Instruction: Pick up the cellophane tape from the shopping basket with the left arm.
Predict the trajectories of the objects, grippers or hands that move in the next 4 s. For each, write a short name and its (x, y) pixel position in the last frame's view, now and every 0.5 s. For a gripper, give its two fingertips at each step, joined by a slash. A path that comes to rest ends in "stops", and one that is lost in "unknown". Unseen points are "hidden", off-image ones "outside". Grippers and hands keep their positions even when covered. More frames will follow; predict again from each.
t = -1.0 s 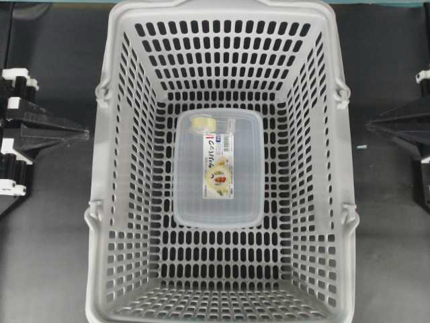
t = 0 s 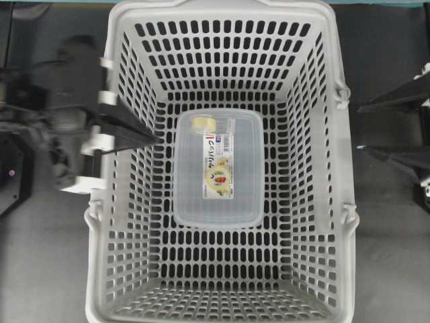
yellowish cellophane tape roll: (218, 179) (218, 179) (218, 179) (218, 179) (218, 178) (223, 165) (223, 160) (223, 160) hidden
robot's left gripper: (158, 135)/(158, 143) (202, 127)/(200, 179) (226, 157)/(219, 204) (223, 155)/(217, 200) (220, 167)/(216, 194) (227, 148)/(222, 181) (226, 140)/(222, 176) (226, 141)/(222, 177) (223, 142)/(218, 177)

